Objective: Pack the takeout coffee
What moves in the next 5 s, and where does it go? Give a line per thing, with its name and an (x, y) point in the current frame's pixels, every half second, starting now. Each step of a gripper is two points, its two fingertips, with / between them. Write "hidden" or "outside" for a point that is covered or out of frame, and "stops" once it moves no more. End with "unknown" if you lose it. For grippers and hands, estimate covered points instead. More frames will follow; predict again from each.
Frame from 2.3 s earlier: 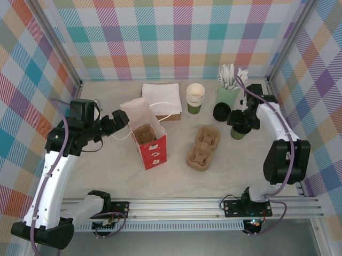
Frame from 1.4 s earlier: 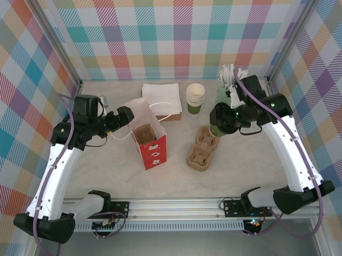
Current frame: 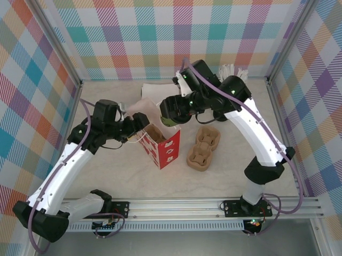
green cup with black lid: (175, 117) (164, 120) (160, 127) (159, 130) (161, 132) (162, 134) (163, 136) (163, 138) (163, 138) (164, 139) hidden
robot's left gripper: (137, 132)/(149, 122) (122, 128)/(136, 117) (123, 125)/(137, 114) (127, 125)/(136, 118) (127, 127)/(135, 121) stops
robot's right gripper: (164, 111)/(182, 107) (153, 117)/(170, 112) (148, 124)/(164, 119) (146, 129)/(162, 123) (152, 129)/(168, 122) (152, 135)/(168, 127) (152, 137)/(167, 129) (152, 139)/(166, 130) (155, 141)/(168, 131) (155, 143)/(168, 133) (156, 145)/(168, 135)

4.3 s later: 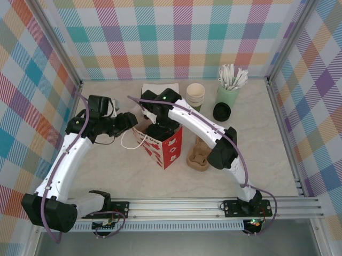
robot's right gripper: (155, 142)/(168, 132) (155, 144)/(168, 134) (156, 146)/(169, 136) (156, 148)/(169, 139) stops

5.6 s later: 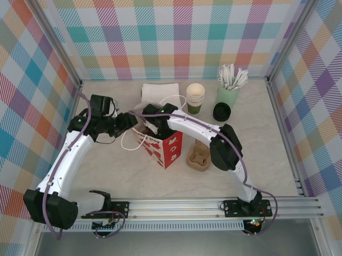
robot's left gripper: (127, 128)/(136, 122) (127, 129)/(136, 122) (128, 129)/(136, 123) (128, 130)/(137, 123) (128, 130)/(137, 123) (127, 131)/(139, 122) (125, 126)/(139, 115) (115, 125)/(130, 114) (100, 141)/(116, 132) (97, 142)/(113, 132) (97, 142)/(113, 132)
robot's right gripper: (157, 150)/(168, 140) (154, 151)/(168, 140) (150, 146)/(165, 135) (148, 138)/(164, 126) (147, 131)/(164, 119) (153, 118)/(172, 107) (194, 111)/(215, 104) (215, 116)/(236, 113) (215, 121)/(236, 118) (218, 107)/(236, 106) (219, 90)/(233, 89)

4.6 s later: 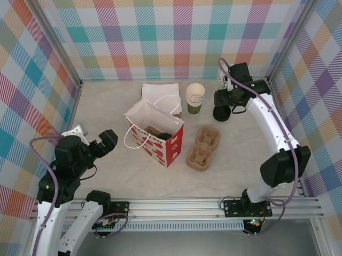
white wrapped straw: hidden hidden hidden hidden hidden (228, 82) (231, 85) (223, 94) (188, 105) (154, 117) (162, 133)
robot's left gripper: (97, 142)/(113, 132) (97, 142)/(113, 132) (97, 142)/(114, 132) (97, 142)/(114, 132) (97, 142)/(115, 132) (97, 141)/(115, 131) (99, 140)/(115, 130) (105, 141)/(119, 128) (107, 142)/(121, 128) (114, 149)/(127, 134) (119, 150)/(130, 135)
robot's right gripper: (219, 100)/(235, 99) (220, 87)/(232, 86) (220, 81)/(230, 81) (221, 84)/(229, 84) (225, 85)/(227, 85) (232, 82)/(233, 82) (240, 84)/(241, 83) (237, 90)/(238, 90) (203, 100)/(204, 99) (167, 108)/(168, 107) (160, 108)/(168, 103)

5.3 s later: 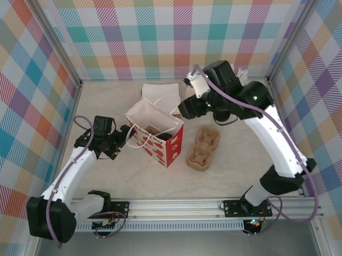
green cup with black lid: (164, 140) (166, 139) (172, 139) (175, 139) stops
red and white paper bag: (157, 131) (161, 130) (170, 129) (173, 128) stops
brown pulp cup carrier: (157, 139) (162, 138) (170, 137) (173, 136) stops
white wrapped straw: (164, 132) (166, 132) (174, 132) (178, 132) stops
white paper napkin: (161, 99) (161, 99) (161, 99) (161, 99) (161, 99) (161, 99) (161, 99) (161, 99) (162, 98) (162, 97) (148, 93)
robot's left gripper: (120, 150)/(132, 134) (125, 145)/(138, 132) (140, 139)/(154, 128) (144, 135)/(158, 125) (131, 125)/(143, 114) (143, 119)/(153, 110) (151, 117)/(160, 108) (153, 114)/(160, 107) (154, 111)/(160, 106) (155, 108)/(155, 108) (142, 89)/(142, 89)
robot's right gripper: (181, 108)/(192, 101) (188, 111)/(200, 104) (188, 112)/(200, 106) (191, 112)/(204, 106) (193, 114)/(206, 108) (195, 114)/(207, 109) (196, 115)/(208, 110) (195, 114)/(208, 109) (195, 115)/(208, 110) (195, 115)/(208, 110) (200, 115)/(212, 110)

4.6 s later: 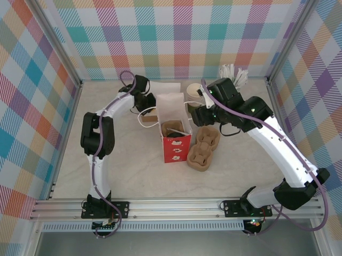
white paper napkin: (162, 97) (145, 92) (133, 87) (134, 86) (143, 90) (158, 94) (174, 100) (174, 107) (173, 114) (173, 121) (173, 122)
robot's left gripper: (155, 108)/(155, 108) (140, 87)/(140, 87) (125, 73)/(125, 73) (131, 76)/(131, 76) (141, 82)/(141, 82) (141, 82)/(146, 84) (114, 103)/(128, 108) (109, 119)/(125, 120) (110, 120)/(126, 121) stops
robot's right gripper: (196, 115)/(208, 110) (199, 114)/(212, 109) (193, 111)/(205, 102) (162, 94)/(174, 78) (146, 99)/(154, 86) (157, 89)/(157, 89) (184, 93)/(184, 93) (177, 100)/(177, 100) (175, 112)/(175, 112) (171, 120)/(171, 120) (170, 126)/(171, 125)

